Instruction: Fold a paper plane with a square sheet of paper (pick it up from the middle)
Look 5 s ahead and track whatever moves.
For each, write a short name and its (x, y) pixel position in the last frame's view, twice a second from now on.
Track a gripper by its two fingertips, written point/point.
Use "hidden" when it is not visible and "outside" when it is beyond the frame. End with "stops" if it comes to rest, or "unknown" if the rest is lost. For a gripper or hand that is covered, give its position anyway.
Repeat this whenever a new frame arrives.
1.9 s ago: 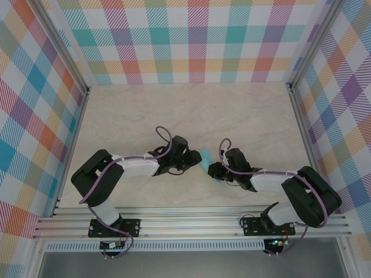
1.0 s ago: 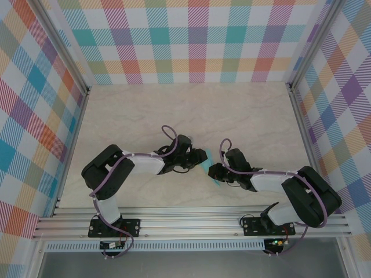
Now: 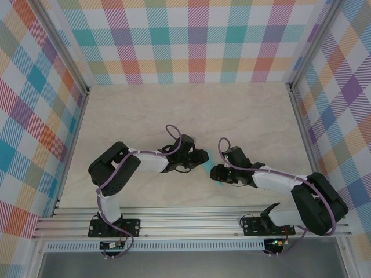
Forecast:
robot's left gripper: (203, 161)/(208, 158) (203, 161)/(208, 158) (204, 160)/(209, 157) (205, 156)/(211, 153) (206, 163)/(213, 160) (207, 163)/(214, 161) stops
robot's right gripper: (212, 175)/(217, 176) (214, 174)/(217, 175) (215, 176)/(216, 177) (213, 173)/(213, 173) (210, 173)/(211, 173) (210, 174)/(212, 175) (213, 176)/(217, 177) (215, 177)/(217, 178) (216, 178)/(218, 179) (218, 180)/(219, 181) (220, 174)/(221, 174)

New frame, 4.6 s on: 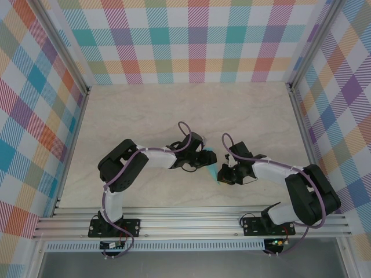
robot's left gripper: (210, 163)/(216, 161) (210, 163)/(216, 161) (210, 163)/(216, 162) (210, 164)/(216, 162) (210, 164)/(217, 162) (211, 164)/(217, 162) (211, 163)/(218, 161) (210, 160)/(218, 158) (207, 161)/(214, 158) (202, 153)/(209, 151) (194, 146)/(202, 144)
robot's right gripper: (219, 180)/(220, 181) (217, 175)/(217, 175) (213, 179)/(214, 179) (214, 179)/(215, 180) (218, 181)/(219, 182) (217, 179)/(218, 179) (213, 177)/(214, 177) stops

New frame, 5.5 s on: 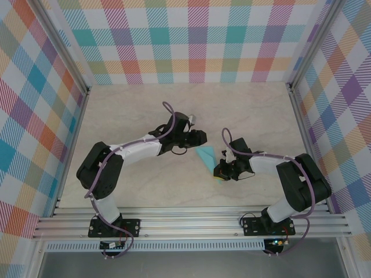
turquoise paper plane: (209, 159) (209, 160) (210, 161) (211, 161) (210, 162) (207, 161) (206, 162) (203, 164) stops
robot's left gripper: (201, 141)/(207, 140) (210, 161)/(214, 161) (210, 161)/(214, 160) (209, 161)/(213, 160) (209, 161)/(214, 160) (194, 156)/(205, 153) (195, 163)/(202, 161) (192, 168)/(193, 168) stops
robot's right gripper: (213, 176)/(214, 177) (213, 176)/(214, 176) (211, 173)/(212, 173) (216, 181)/(216, 181) (223, 185)/(225, 186) (220, 170)/(228, 172) (214, 165)/(222, 168) (210, 164)/(217, 167) (204, 167)/(212, 168) (202, 172)/(210, 172) (203, 170)/(211, 169)

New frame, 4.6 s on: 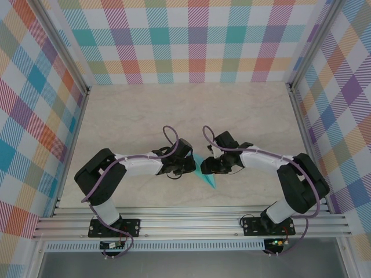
turquoise paper plane: (201, 167) (201, 166) (202, 166) (202, 165) (202, 164) (203, 156) (205, 151) stops
robot's left gripper: (193, 167)/(194, 167) (193, 167)/(194, 166) (193, 167)/(194, 166) (194, 166)/(195, 165) (192, 167)/(195, 167) (174, 158)/(183, 155) (154, 161)/(164, 157) (125, 153)/(146, 146) (101, 151)/(122, 143) (105, 150)/(125, 144) (112, 141)/(133, 138)
robot's right gripper: (202, 172)/(211, 171) (202, 170)/(211, 169) (202, 173)/(209, 172) (205, 173)/(208, 172) (206, 173)/(207, 173) (208, 156)/(209, 156) (203, 153)/(212, 153) (233, 134)/(256, 136) (256, 138)/(276, 141) (247, 134)/(267, 135) (244, 133)/(263, 133)

